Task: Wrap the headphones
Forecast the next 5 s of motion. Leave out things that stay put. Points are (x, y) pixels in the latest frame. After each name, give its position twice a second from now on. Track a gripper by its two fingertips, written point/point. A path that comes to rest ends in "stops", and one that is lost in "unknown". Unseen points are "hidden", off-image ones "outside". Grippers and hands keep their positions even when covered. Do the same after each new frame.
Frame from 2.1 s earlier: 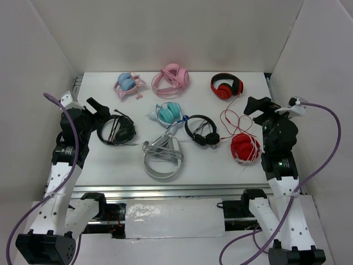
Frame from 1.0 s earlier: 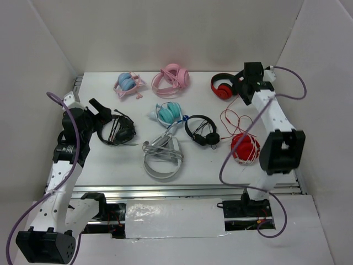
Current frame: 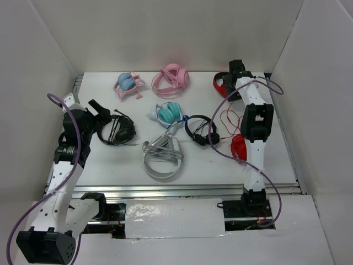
robot's right gripper: (225, 85)/(229, 100) (225, 82)/(228, 94) (225, 84)/(230, 96) (230, 92)/(235, 97) (230, 70)/(236, 85) (230, 85)/(235, 100) (233, 84)/(237, 99) (227, 82)/(230, 97) (234, 77)/(235, 93) (231, 82)/(231, 97) (222, 79)/(221, 94)

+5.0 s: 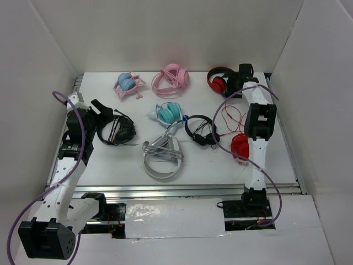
red and black headphones: (223, 81) (215, 77) (210, 76) (198, 81) (184, 99) (183, 99) (183, 101) (179, 100) (173, 80) (166, 47) (152, 23)
robot's left gripper: (97, 116)/(111, 109) (95, 117)/(107, 110) (102, 117)/(117, 110) (138, 95)/(154, 96) (157, 99)/(173, 103) (152, 98)/(165, 99) (155, 98)/(162, 98) (157, 99)/(157, 99) (150, 90)/(150, 90) (139, 51)/(139, 51) (121, 29)/(121, 29)
robot's right gripper: (221, 79)/(220, 94) (212, 88)/(212, 90) (218, 80)/(219, 84) (207, 91)/(209, 94) (195, 104)/(198, 107) (195, 104)/(198, 107) (195, 108)/(198, 110) (193, 109)/(197, 111) (187, 118)/(200, 114) (207, 115)/(225, 110) (196, 106)/(210, 100)

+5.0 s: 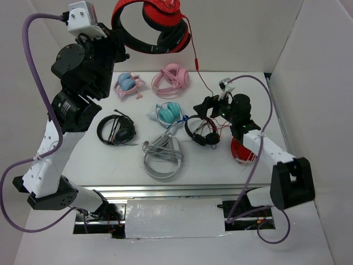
red and black headphones: (152, 23) (152, 32) (163, 51) (160, 57) (149, 48) (159, 66) (178, 98) (186, 118) (186, 133) (185, 129) (183, 74)
grey-white headset: (163, 155) (163, 155) (163, 155) (163, 155) (162, 156) (159, 161) (154, 168) stops
robot's left gripper: (120, 29)/(120, 29) (116, 40)/(116, 40) (142, 59)/(142, 59) (135, 63)/(135, 63) (126, 54)/(126, 54) (133, 68)/(133, 68) (158, 98)/(158, 98) (171, 109)/(171, 109) (171, 112)/(171, 112) (170, 111)/(170, 111) (158, 69)/(158, 69)
robot's right gripper: (194, 107)/(208, 101) (189, 119)/(189, 119) (199, 129)/(199, 129) (217, 119)/(217, 119) (193, 115)/(193, 115) (172, 130)/(172, 130) (186, 107)/(186, 107) (208, 83)/(208, 83) (223, 79)/(223, 79) (213, 93)/(213, 93) (183, 120)/(184, 119)

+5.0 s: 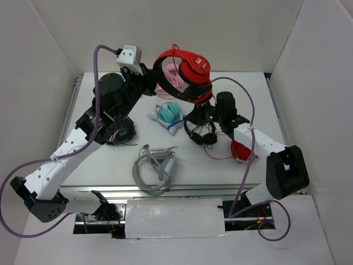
red and black headphones: (184, 76) (175, 51) (165, 47) (171, 75) (182, 112) (188, 132) (189, 126) (192, 101) (185, 80) (176, 61) (150, 60)
robot's left gripper: (159, 71)/(159, 71) (150, 50)/(150, 50) (134, 49)/(134, 49) (142, 71)/(142, 71) (162, 109)/(162, 109) (169, 119)/(169, 119) (169, 118)/(169, 118) (170, 82)/(170, 82) (159, 66)/(159, 66) (148, 59)/(148, 59) (125, 64)/(125, 64)
robot's right gripper: (184, 118)/(185, 117) (169, 133)/(169, 132) (184, 133)/(184, 133) (195, 129)/(195, 129) (195, 106)/(195, 106) (202, 89)/(202, 89) (205, 91)/(207, 90) (185, 103)/(187, 101) (178, 122)/(178, 122) (183, 142)/(183, 142) (183, 154)/(183, 154)

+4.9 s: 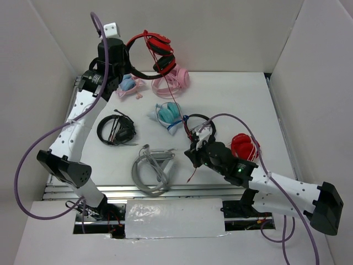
red and black headphones: (151, 56) (147, 79) (164, 111) (181, 125) (189, 133) (190, 135) (187, 131) (188, 123) (189, 113) stops
robot's left gripper: (126, 61)/(126, 61) (125, 86)/(125, 86) (143, 110)/(143, 110) (162, 114)/(162, 114) (172, 119)/(172, 119) (173, 119)/(173, 119) (169, 117)/(169, 117) (169, 111)/(169, 111) (169, 101)/(169, 101) stops
robot's right gripper: (185, 152)/(185, 152) (174, 148)/(174, 148) (172, 122)/(172, 122) (188, 95)/(188, 95) (195, 95)/(195, 95) (199, 108)/(202, 100) (198, 112)/(205, 99) (202, 105)/(215, 93) (205, 108)/(218, 96) (195, 119)/(206, 107) (178, 123)/(184, 110)

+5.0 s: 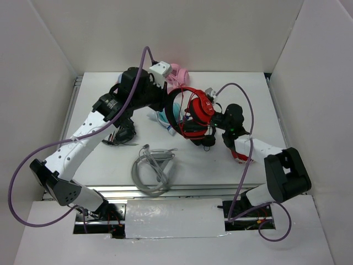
red and black headphones: (190, 113) (190, 113) (189, 113) (191, 115) (191, 116) (191, 116) (182, 128) (190, 138) (194, 141) (193, 136) (193, 126)
robot's left gripper: (171, 100)/(171, 100) (170, 99)/(170, 99) (170, 100)/(170, 100) (170, 101)/(170, 101) (171, 101)/(171, 101) (171, 101)/(171, 101) (162, 114)/(162, 114) (172, 133)/(172, 133) (172, 131)/(172, 131) (172, 130)/(172, 130) (168, 107)/(168, 107)
robot's right gripper: (178, 123)/(184, 110) (171, 116)/(179, 105) (162, 128)/(168, 117) (168, 137)/(172, 125) (164, 125)/(168, 113) (157, 124)/(157, 123) (192, 84)/(192, 84) (213, 54)/(213, 54) (225, 58)/(225, 58) (235, 60)/(235, 60) (218, 88)/(218, 88)

